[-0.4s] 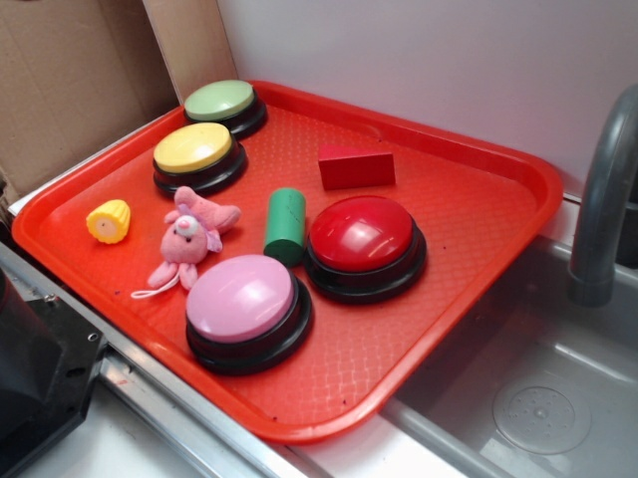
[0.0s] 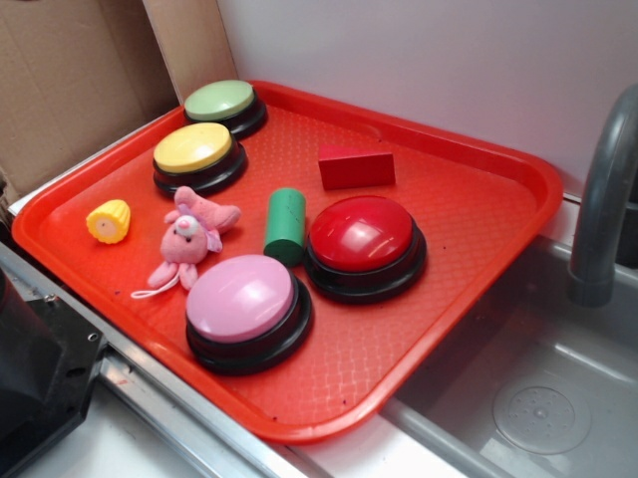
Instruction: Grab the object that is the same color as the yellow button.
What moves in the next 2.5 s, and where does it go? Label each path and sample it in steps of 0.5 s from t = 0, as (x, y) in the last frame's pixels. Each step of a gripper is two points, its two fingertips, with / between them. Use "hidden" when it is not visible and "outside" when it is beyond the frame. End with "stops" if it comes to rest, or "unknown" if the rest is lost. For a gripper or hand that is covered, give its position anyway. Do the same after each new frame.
yellow toy corn piece: (109, 221) (109, 221) (109, 221) (109, 221) (91, 226) (81, 239)
robot's right gripper: outside/(37, 5) (21, 36)/(85, 23) (57, 104)/(125, 96) (74, 173)/(138, 177) (79, 215)/(138, 221) (84, 234)/(141, 238)

